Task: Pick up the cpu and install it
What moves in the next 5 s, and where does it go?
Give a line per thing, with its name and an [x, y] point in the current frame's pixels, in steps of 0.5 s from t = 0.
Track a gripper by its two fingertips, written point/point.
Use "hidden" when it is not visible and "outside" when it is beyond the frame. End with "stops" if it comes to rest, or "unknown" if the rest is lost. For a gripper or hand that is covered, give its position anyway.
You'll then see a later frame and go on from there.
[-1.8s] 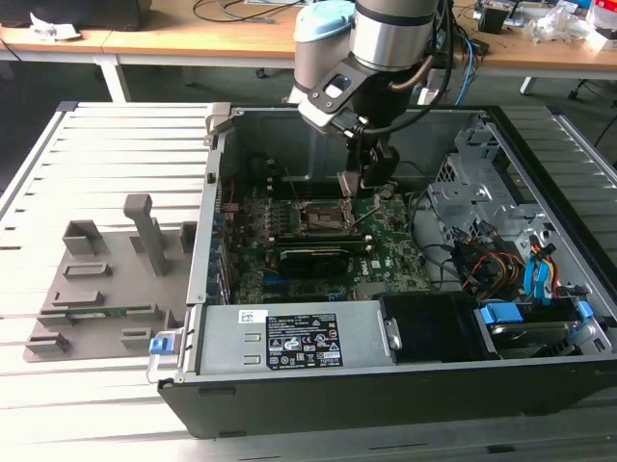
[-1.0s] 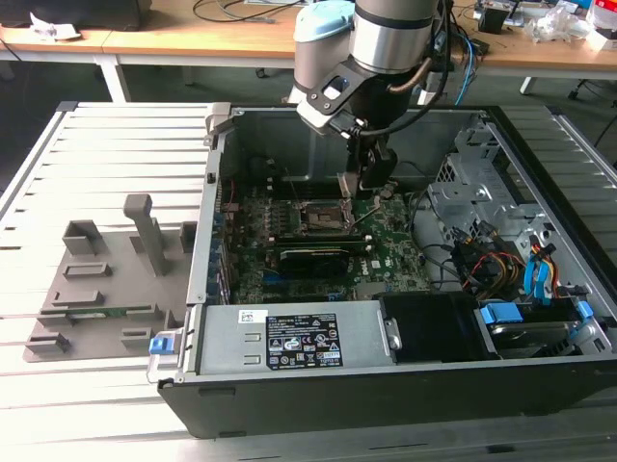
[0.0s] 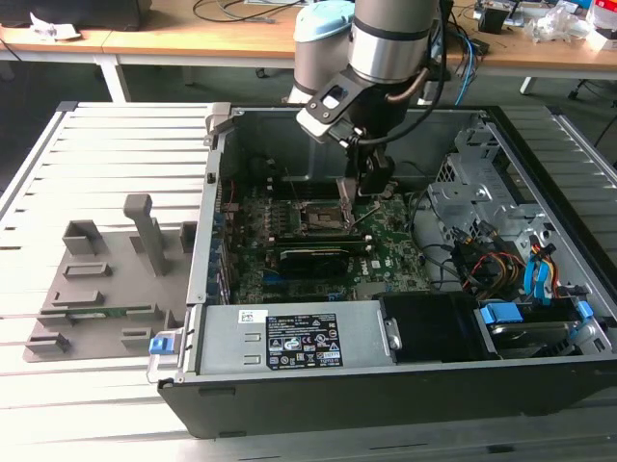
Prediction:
square silver cpu chip: [354, 189] [351, 193] [345, 197] [335, 200] [332, 203] [329, 206] [327, 208] [325, 211] stops
gripper: [360, 204]/[352, 182] [359, 207]/[352, 185] [350, 211]/[343, 189] [338, 215]/[332, 194] [334, 217]/[329, 196] [332, 218]/[328, 198] [330, 221]/[325, 201] [327, 224]/[323, 204] stops

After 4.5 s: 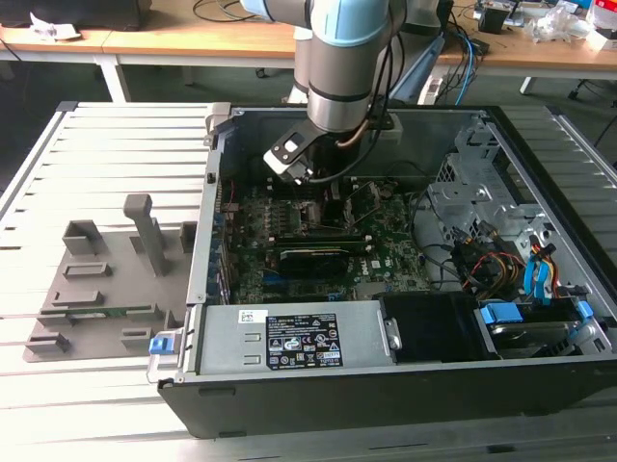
gripper: [325, 227]/[321, 207] [324, 227]/[321, 207] [324, 228]/[320, 208] [324, 230]/[321, 210] [324, 230]/[321, 210] [325, 231]/[321, 208] [326, 219]/[322, 200] [325, 204]/[325, 200] [326, 194]/[326, 193] [327, 186]/[327, 186] [329, 172]/[329, 172]

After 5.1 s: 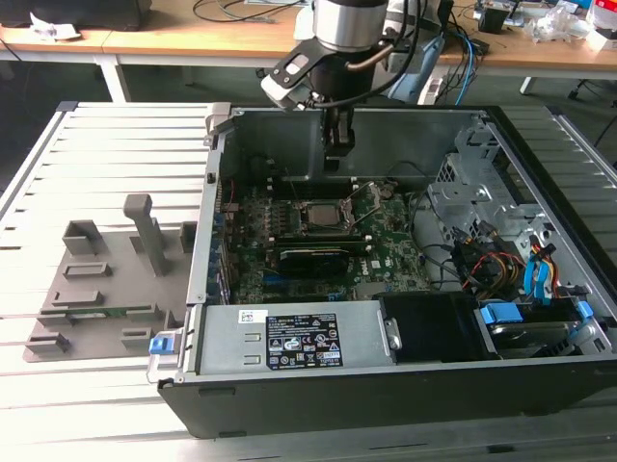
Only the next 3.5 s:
gripper: [329, 169]/[329, 169] [330, 165]/[330, 165] [337, 166]/[337, 165] [345, 166]/[345, 166] [353, 166]/[353, 166] [366, 166]/[366, 166] [377, 166]/[377, 166] [390, 170]/[390, 170]

